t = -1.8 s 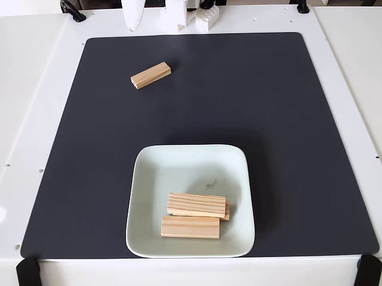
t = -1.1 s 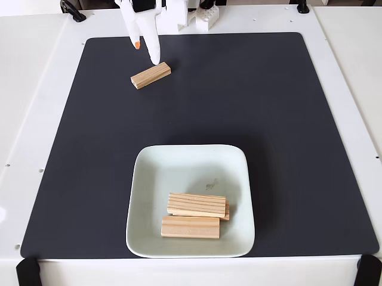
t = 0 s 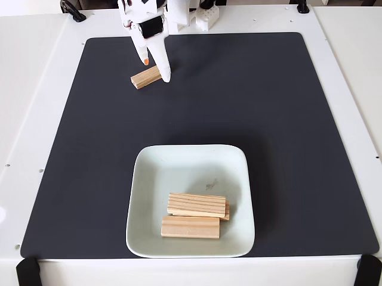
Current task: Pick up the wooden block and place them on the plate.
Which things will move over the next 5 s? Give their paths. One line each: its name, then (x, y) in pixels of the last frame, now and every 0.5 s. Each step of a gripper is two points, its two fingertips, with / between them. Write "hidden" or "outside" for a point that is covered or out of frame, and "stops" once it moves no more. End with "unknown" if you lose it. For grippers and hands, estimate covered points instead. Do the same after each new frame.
wooden block: (151, 76) (151, 76) (151, 75) (150, 75) (150, 75) (166, 56) (189, 26) (193, 64) (186, 147) (185, 165) (185, 166)
gripper: (147, 64)/(166, 84) (150, 68)/(168, 88) (146, 73)/(164, 93) (147, 74)/(166, 93) (149, 74)/(153, 78) (150, 68)/(154, 71) (191, 3)/outside (184, 107)/(182, 111) (186, 160)/(185, 167) (186, 166)/(185, 173) (186, 166)/(185, 173)

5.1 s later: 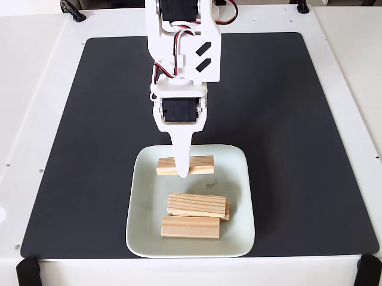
wooden block: (185, 166) (181, 192) stops
gripper: (186, 166)/(185, 173) (185, 162)/(179, 204) (185, 158)/(179, 204) (188, 160)/(188, 161) (188, 135)/(188, 135) (211, 40)/(211, 39) outside outside (197, 59)/(197, 59) (195, 66)/(195, 66) (194, 66)/(194, 66)

